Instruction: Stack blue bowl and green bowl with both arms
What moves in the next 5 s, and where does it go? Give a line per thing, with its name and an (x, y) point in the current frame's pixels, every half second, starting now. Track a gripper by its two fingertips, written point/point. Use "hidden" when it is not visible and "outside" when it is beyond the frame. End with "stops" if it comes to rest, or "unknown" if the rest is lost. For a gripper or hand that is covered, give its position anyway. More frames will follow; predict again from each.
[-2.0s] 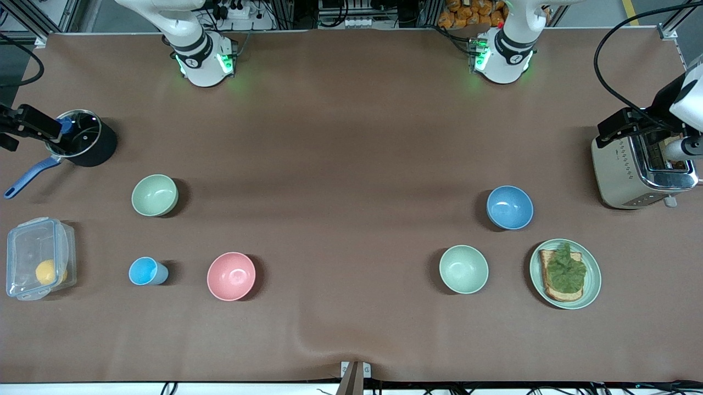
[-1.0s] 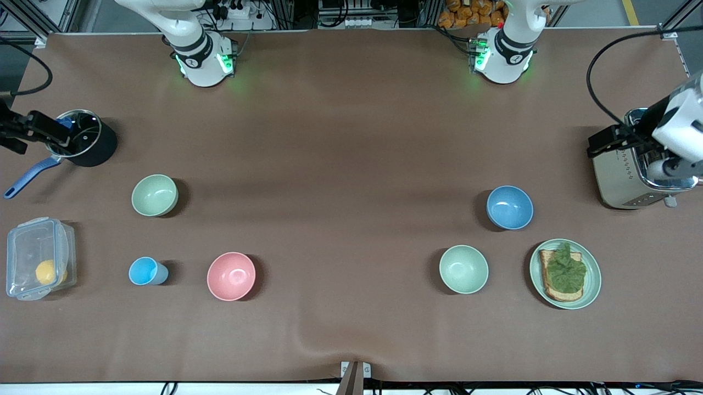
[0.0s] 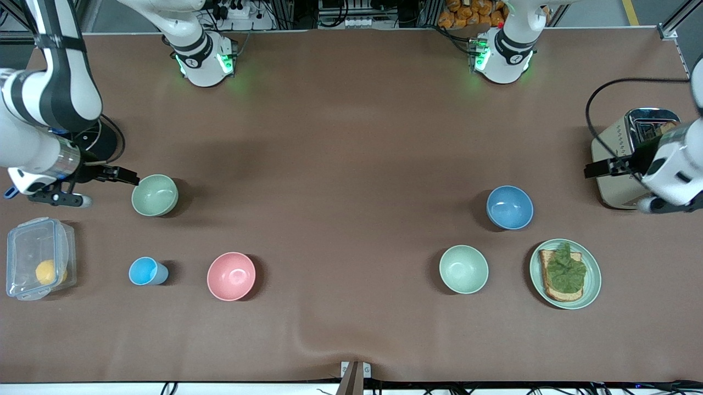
green bowl: (155, 195) (155, 195) (155, 195) (155, 195) (155, 195) (158, 194) (151, 192) (172, 193) (222, 194) (274, 191) (320, 187)
robot's left gripper: (587, 174)/(627, 169) (571, 185)/(609, 180) (556, 196)/(592, 192) (539, 200)/(573, 197) (540, 202)/(574, 199) (539, 203)/(574, 200) (537, 203)/(571, 200) (531, 208)/(564, 205) (523, 214)/(554, 212) (515, 212)/(544, 210) (511, 211)/(539, 209)
robot's right gripper: (105, 179)/(136, 183) (110, 183)/(138, 187) (125, 189)/(143, 192) (129, 189)/(144, 191) (131, 190)/(145, 192) (138, 191)/(139, 191) (130, 187)/(131, 187) (153, 187)/(154, 187) (202, 184)/(203, 184) (255, 178)/(256, 178) (304, 173)/(305, 174)

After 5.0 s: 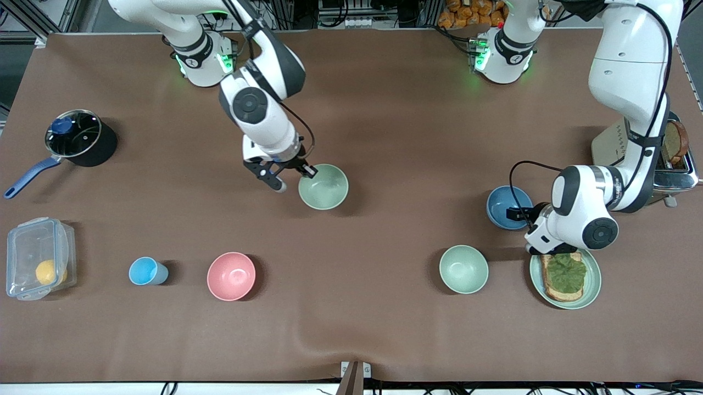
green bowl: (323, 187) (338, 187) stops
blue bowl: (510, 207) (510, 207) (511, 207) (508, 210) (501, 209) (454, 194) (400, 190) (358, 191) (347, 192) (339, 190) (340, 189)
robot's left gripper: (510, 211)/(539, 209) (512, 211)/(541, 210) (516, 210)/(533, 209) (523, 210)/(527, 210) (521, 206)/(523, 205) (470, 188)/(472, 188) (409, 181)/(411, 180) (371, 183)/(373, 182) (361, 182)/(363, 181) (352, 179)/(354, 178) (350, 179)/(356, 177)
robot's right gripper: (305, 173)/(306, 174) (322, 173)/(323, 173) (324, 173)/(325, 174) (324, 173)/(331, 179) (310, 171)/(329, 192) (294, 181)/(306, 207) (295, 180)/(304, 207) (304, 186)/(310, 213) (309, 187)/(314, 214) stops

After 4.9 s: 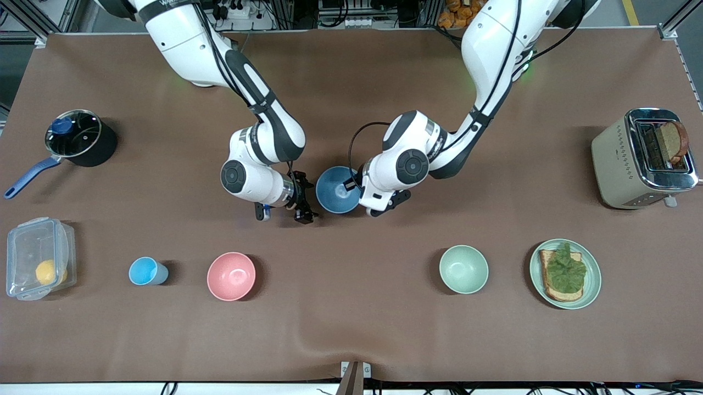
robot's left gripper: (352, 179)/(354, 178) (344, 183)/(363, 174) (353, 182)/(380, 169) (413, 208)/(443, 192) (481, 220)/(513, 203) (536, 210)/(572, 197) (565, 164)/(607, 158) (564, 138)/(609, 138) (571, 136)/(618, 137) (579, 136)/(626, 136) (569, 136)/(616, 138)
robot's right gripper: (311, 188)/(316, 214) (311, 187)/(316, 213) (306, 179)/(313, 205) (251, 164)/(265, 191) (199, 163)/(224, 184) (163, 170)/(194, 183) (132, 176)/(166, 183) (104, 176)/(139, 179) (72, 145)/(115, 147) (46, 120)/(97, 121) (5, 129)/(52, 130)

